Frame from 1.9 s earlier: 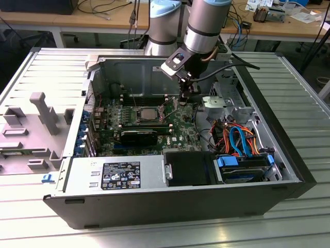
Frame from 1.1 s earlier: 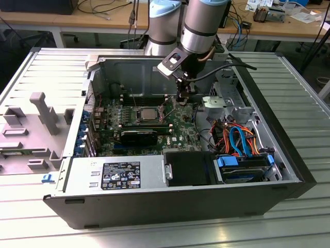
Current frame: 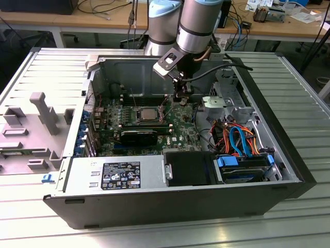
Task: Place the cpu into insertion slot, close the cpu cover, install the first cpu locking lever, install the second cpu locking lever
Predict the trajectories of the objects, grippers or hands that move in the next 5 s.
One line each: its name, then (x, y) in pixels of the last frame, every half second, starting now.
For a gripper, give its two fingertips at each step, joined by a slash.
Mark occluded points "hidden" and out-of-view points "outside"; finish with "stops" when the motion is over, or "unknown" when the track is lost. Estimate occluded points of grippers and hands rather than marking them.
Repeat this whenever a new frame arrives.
gripper: (176, 101)/(176, 101) (175, 101)/(175, 101) (175, 101)/(174, 101) (173, 101)/(173, 101) (172, 101)/(172, 101) stops

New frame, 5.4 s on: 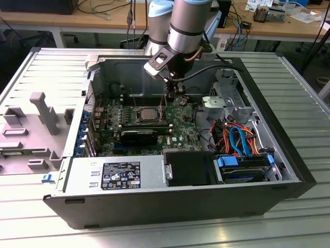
metal CPU socket cover: (163, 105) (163, 105) (162, 105) (162, 105) (162, 104) (162, 104) (162, 104) (161, 104) (161, 104) (161, 104) (152, 110)

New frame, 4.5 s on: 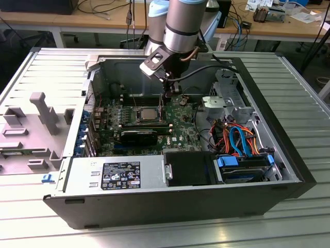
metal CPU socket cover: (161, 104) (152, 110) (149, 113) stops

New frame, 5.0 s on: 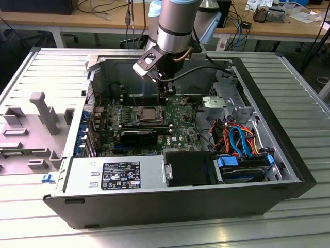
gripper: (161, 101)/(161, 101) (159, 103)/(159, 102) (155, 104)/(155, 104) (150, 106)/(150, 106) (146, 108)/(146, 108) (145, 110)/(145, 110) (145, 112)/(145, 112) (144, 113)/(144, 112) (144, 112)/(144, 112) (144, 112)/(144, 112) (144, 115)/(144, 115)

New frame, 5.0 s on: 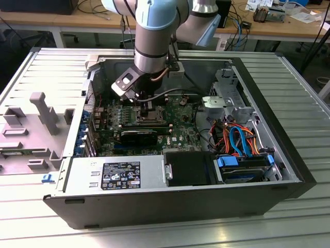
gripper: (144, 115)/(144, 115) (144, 116)/(144, 115) (144, 114)/(144, 114) (148, 114)/(148, 113) (149, 110)/(149, 110) (149, 105)/(149, 105) stops

